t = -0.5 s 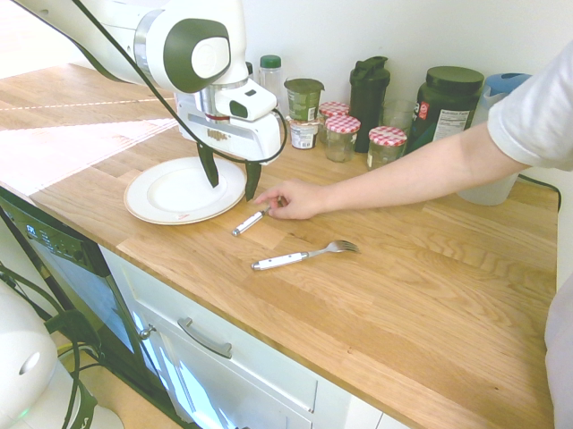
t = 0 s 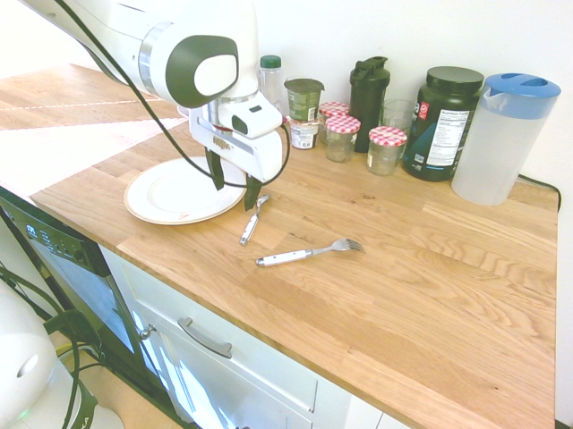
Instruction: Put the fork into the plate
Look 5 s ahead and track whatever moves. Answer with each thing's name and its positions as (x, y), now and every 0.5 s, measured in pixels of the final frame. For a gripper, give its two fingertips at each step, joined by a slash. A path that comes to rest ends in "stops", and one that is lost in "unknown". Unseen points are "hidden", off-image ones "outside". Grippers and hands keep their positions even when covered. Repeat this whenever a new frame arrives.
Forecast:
fork with white handle: (310, 253) (310, 253) (310, 253) (310, 253) (310, 253) (310, 253) (310, 253) (310, 252) (312, 244) (295, 217) (234, 174)
gripper: (250, 205)/(222, 186) (251, 221)/(237, 192) (268, 238)/(260, 205) (282, 257)/(277, 221) (290, 268)/(284, 232) (290, 272)/(284, 236) (290, 267)/(286, 245) (289, 258)/(288, 253) (290, 253)/(289, 249) (276, 217)/(275, 214) (208, 179)/(207, 177)

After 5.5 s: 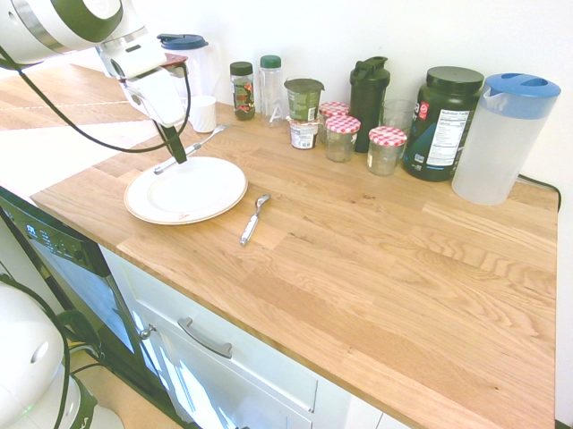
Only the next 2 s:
fork with white handle: (192, 148) (177, 173) (178, 177) (181, 179) (183, 181)
gripper: (183, 155)/(181, 153) (166, 180)/(164, 179) (166, 184)/(164, 183) (171, 189)/(168, 188) (172, 189)/(169, 188)

